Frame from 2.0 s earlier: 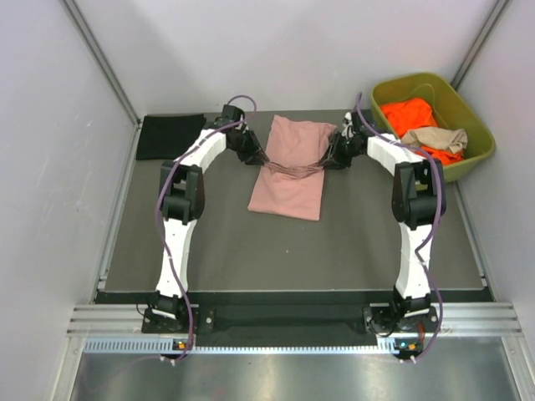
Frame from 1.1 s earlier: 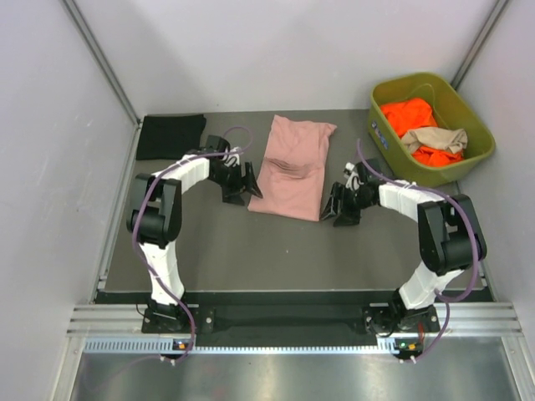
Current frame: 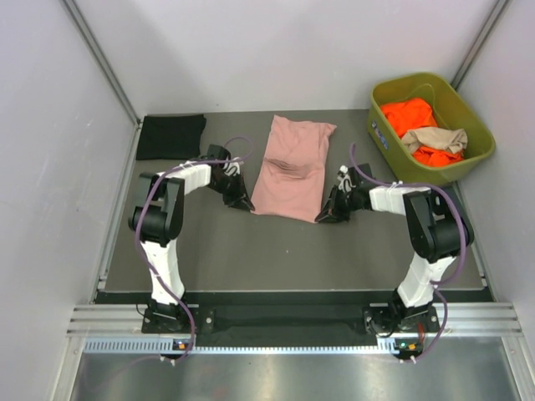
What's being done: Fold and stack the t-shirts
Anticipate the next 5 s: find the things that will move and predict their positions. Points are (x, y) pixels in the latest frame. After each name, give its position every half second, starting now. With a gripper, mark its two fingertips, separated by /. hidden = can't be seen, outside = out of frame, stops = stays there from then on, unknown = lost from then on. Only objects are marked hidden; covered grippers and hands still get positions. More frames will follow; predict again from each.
pink printed t-shirt: (293, 170) (293, 199) (296, 215) stops
robot's left gripper: (254, 209)/(254, 209) (265, 250)/(265, 250) (247, 267)/(266, 263) (252, 222)/(270, 221) (258, 212)/(266, 211) (261, 210)/(271, 208) (266, 212)/(266, 212) (261, 215)/(261, 215) (251, 211)/(264, 208) (246, 233)/(266, 229) (256, 272)/(276, 262)
robot's right gripper: (316, 221)/(316, 221) (336, 244)/(336, 244) (341, 254)/(350, 256) (330, 205)/(339, 206) (325, 198)/(330, 198) (321, 197)/(326, 198) (322, 198)/(322, 198) (326, 199)/(326, 199) (328, 198)/(333, 198) (340, 223)/(355, 225) (344, 252)/(355, 254)

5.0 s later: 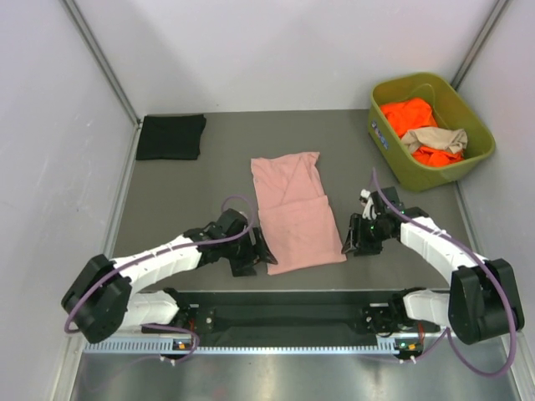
pink printed t-shirt: (296, 216) (296, 216) (296, 216) (296, 216) (296, 216) (296, 216) (296, 217) (293, 202) (291, 191) (291, 186) (291, 184)
robot's left gripper: (257, 273)/(276, 263) (265, 279)/(280, 270) (269, 275)/(279, 268) (273, 270)/(274, 270) (274, 270)/(274, 270) (274, 270)/(274, 270) (267, 271)/(267, 271) (259, 219)/(259, 218) (263, 176)/(263, 175) (265, 160)/(265, 160) (263, 165)/(263, 164)
robot's right gripper: (343, 251)/(354, 253) (342, 252)/(351, 255) (342, 252)/(351, 254) (342, 253)/(352, 256) (340, 258)/(348, 261) (340, 257)/(340, 257) (339, 266)/(339, 267) (330, 217)/(330, 217) (322, 175)/(322, 175) (321, 158)/(321, 158) (319, 161)/(321, 162)

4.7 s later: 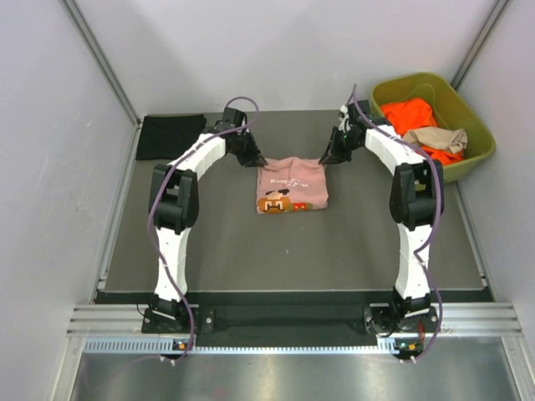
robot's left gripper: (265, 164)/(265, 164) (258, 162)/(261, 159) (261, 157)/(262, 155) (283, 167)/(283, 167) (271, 161)/(271, 161) (289, 176)/(290, 175) (281, 204)/(282, 204) (275, 208)/(277, 207) (269, 208)/(270, 207) (277, 177)/(278, 175) (266, 160)/(267, 158)
robot's right gripper: (321, 164)/(321, 164) (317, 153)/(321, 155) (319, 151)/(327, 154) (301, 181)/(301, 181) (316, 193)/(316, 193) (303, 195)/(303, 195) (318, 212)/(318, 212) (310, 201)/(310, 201) (317, 198)/(317, 198) (305, 171)/(305, 171) (310, 157)/(310, 157)

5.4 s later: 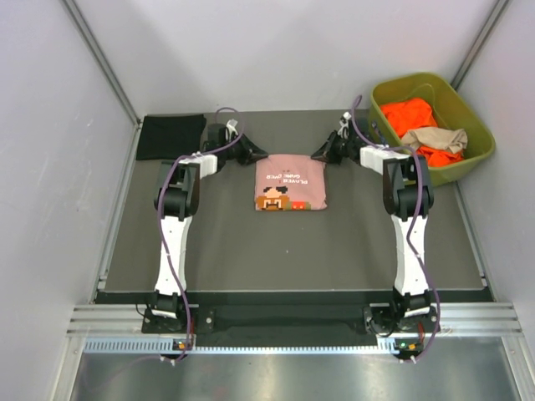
robot's left gripper: (266, 155)/(267, 154) (263, 155)/(265, 152) (255, 153)/(260, 147) (247, 182)/(260, 170) (244, 169)/(258, 160) (214, 185)/(230, 168) (203, 203)/(215, 182) (203, 213)/(212, 191) (204, 214)/(212, 190) (225, 202)/(231, 178) (252, 183)/(258, 160)
robot's right gripper: (312, 158)/(312, 158) (331, 151)/(331, 151) (322, 152)/(323, 153) (320, 170)/(321, 170) (329, 168)/(334, 169) (279, 179)/(294, 165) (266, 219)/(269, 198) (262, 222)/(262, 205) (262, 205)/(262, 205) (263, 199)/(263, 198) (263, 194)/(263, 194)

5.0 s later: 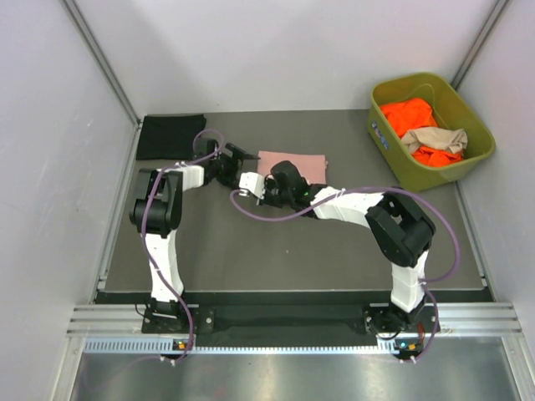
pink printed t-shirt: (290, 182) (290, 181) (290, 180) (290, 180) (289, 180) (261, 178) (211, 159) (194, 151) (182, 142) (177, 137) (173, 132)
robot's left gripper: (253, 182)/(259, 159) (258, 182)/(265, 159) (261, 178)/(267, 157) (263, 171)/(269, 156) (268, 163)/(268, 163) (237, 162)/(237, 162) (196, 127)/(196, 127) (182, 114)/(182, 114) (170, 102)/(171, 102) (165, 99)/(165, 99) (157, 95)/(157, 95)
robot's right gripper: (263, 194)/(264, 194) (267, 185)/(267, 185) (267, 183)/(267, 183) (267, 183)/(267, 183) (269, 191)/(277, 175) (307, 211)/(325, 194) (315, 224)/(334, 208) (312, 222)/(330, 206) (310, 219)/(328, 204) (308, 218)/(325, 203) (306, 217)/(323, 203)

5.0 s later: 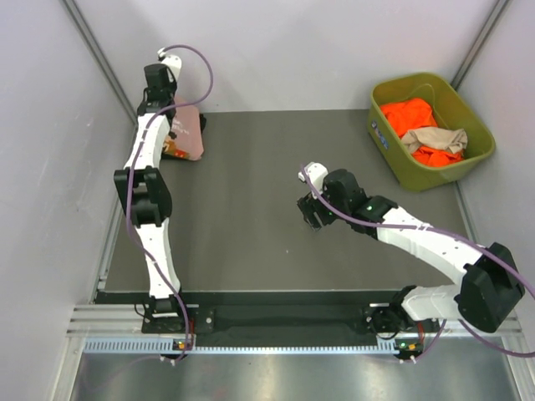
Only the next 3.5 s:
robot's left gripper: (157, 95)/(157, 95) (160, 98)/(160, 98) (150, 108)/(150, 108) (151, 113)/(151, 113) (129, 114)/(153, 110) (157, 103)/(184, 98) (220, 196)/(244, 190) (230, 237)/(239, 231)
robot's right gripper: (306, 217)/(323, 203) (305, 218)/(321, 204) (299, 214)/(315, 200) (296, 215)/(311, 201) (295, 212)/(311, 199) (306, 205)/(325, 195) (330, 232)/(349, 231) (338, 241)/(355, 250)

